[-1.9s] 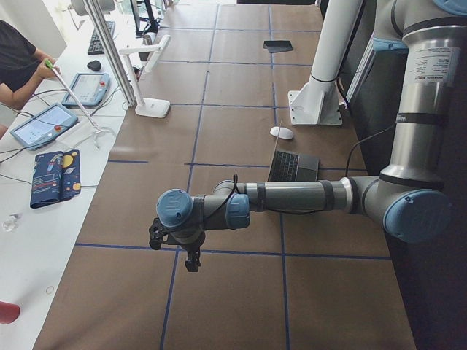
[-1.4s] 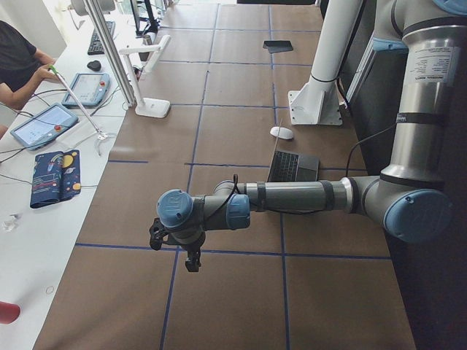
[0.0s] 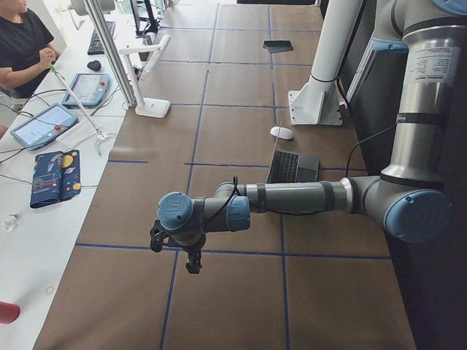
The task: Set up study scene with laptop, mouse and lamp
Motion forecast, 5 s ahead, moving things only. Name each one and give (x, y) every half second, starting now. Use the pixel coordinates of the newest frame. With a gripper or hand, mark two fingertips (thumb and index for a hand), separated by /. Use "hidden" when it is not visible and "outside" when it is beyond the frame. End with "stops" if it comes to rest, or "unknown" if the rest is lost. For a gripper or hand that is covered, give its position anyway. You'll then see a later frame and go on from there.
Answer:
hand on the left: (50, 51)/(55, 55) (74, 60)/(77, 59) (98, 68)/(100, 63) (94, 68)/(98, 63) (92, 66)/(98, 63) (92, 65)/(99, 62) stops
hand on the right: (54, 57)/(54, 63) outside outside outside outside outside outside outside outside outside (91, 34)/(97, 31)
robot's left gripper: (199, 266)/(201, 238) (198, 265)/(201, 237) (198, 248)/(199, 221) (216, 214)/(210, 189) (238, 177)/(225, 157) (259, 155)/(240, 141) (271, 149)/(250, 140) (279, 148)/(258, 142) (284, 150)/(262, 146) (289, 150)/(267, 146) (285, 153)/(268, 149)

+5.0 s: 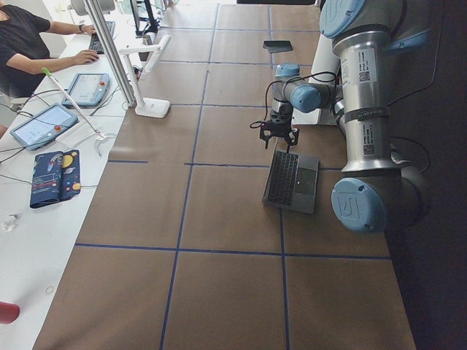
grey laptop: (289, 178) (275, 179) (261, 180) (244, 178) (220, 167) (203, 138) (205, 124) (209, 112) (209, 109) stops
robot's left gripper: (286, 153)/(267, 149) (277, 152)/(271, 151) (263, 149)/(262, 149) (228, 141)/(227, 141) (197, 126)/(196, 126) (186, 104)/(185, 104) (192, 88)/(191, 88) (194, 81)/(193, 80) (195, 81)/(194, 81) (198, 81)/(190, 79) (206, 78)/(189, 72)

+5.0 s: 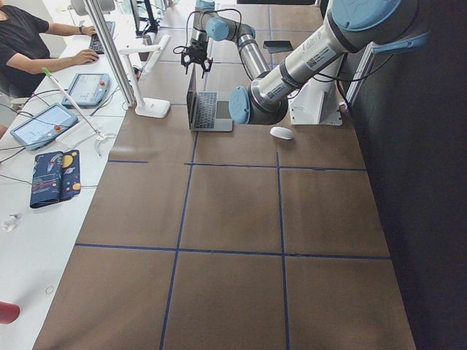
robot's left gripper: (206, 77)/(188, 72) (217, 83)/(200, 75) (229, 88)/(215, 77) (241, 91)/(229, 78) (254, 95)/(245, 82) (258, 95)/(250, 81) (258, 95)/(251, 82) stops
robot's right gripper: outside outside (237, 2)/outside (246, 19)/(248, 14) (257, 32)/(258, 26) (264, 42)/(266, 36) (271, 44)/(272, 37) (273, 44)/(274, 37) (274, 44)/(275, 38) (274, 43)/(275, 42) (273, 44)/(273, 44)

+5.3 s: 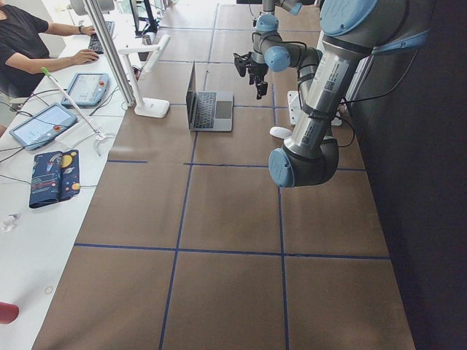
robot's left gripper: (259, 99)/(252, 85) (259, 100)/(252, 87) (259, 100)/(252, 87) (259, 100)/(252, 87) (259, 100)/(252, 87) (260, 103)/(253, 90) (266, 111)/(262, 97) (275, 122)/(274, 109) (280, 130)/(279, 117) (279, 134)/(279, 121) (280, 137)/(280, 125)
robot's right gripper: (268, 48)/(268, 48) (255, 56)/(255, 56) (243, 65)/(243, 65) (229, 71)/(229, 71) (224, 75)/(224, 75) (220, 74)/(221, 72) (215, 62)/(218, 58) (218, 46)/(219, 40) (220, 28)/(219, 20) (221, 14)/(219, 6) (223, 12)/(221, 4)

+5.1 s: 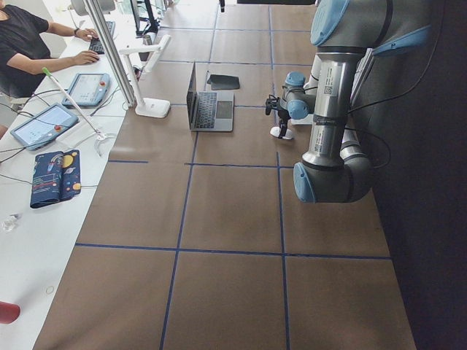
white mouse: (282, 133) (282, 133) (282, 133) (278, 126) (275, 119) (261, 102) (248, 87) (238, 76) (234, 71) (231, 74) (227, 77)
hand on the right: (90, 39)/(98, 36) (89, 40)/(97, 37) (89, 41)/(97, 38) (89, 41)/(97, 38) (88, 41)/(96, 37) (89, 41)/(97, 38) (88, 44)/(96, 40) (87, 48)/(95, 44) (88, 48)/(95, 45) (88, 44)/(94, 41) (88, 40)/(94, 36)
robot's left gripper: (280, 138)/(280, 126) (280, 140)/(280, 127) (280, 139)/(280, 127) (280, 137)/(280, 129) (276, 127)/(276, 119) (259, 106)/(260, 97) (246, 93)/(247, 85) (238, 81)/(238, 73) (233, 77)/(232, 69) (227, 82)/(227, 74) (225, 83)/(225, 75)
robot's right gripper: (223, 12)/(221, 4) (223, 11)/(221, 3) (223, 11)/(221, 3) (222, 9)/(221, 1) (223, 7)/outside (230, 1)/outside outside outside outside stops

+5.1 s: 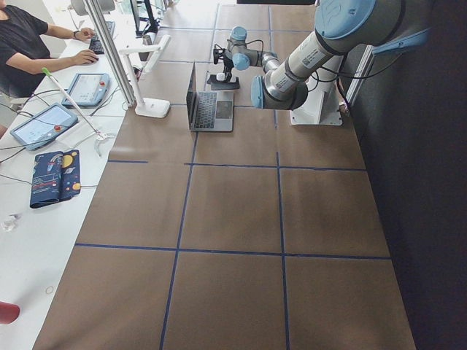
robot's left gripper: (225, 82)/(225, 74) (224, 83)/(223, 71) (222, 83)/(221, 71) (229, 89)/(228, 76) (230, 101)/(230, 87) (225, 117)/(228, 103) (220, 146)/(226, 131) (213, 191)/(221, 172) (210, 244)/(216, 219) (217, 265)/(220, 238) (218, 272)/(220, 244)

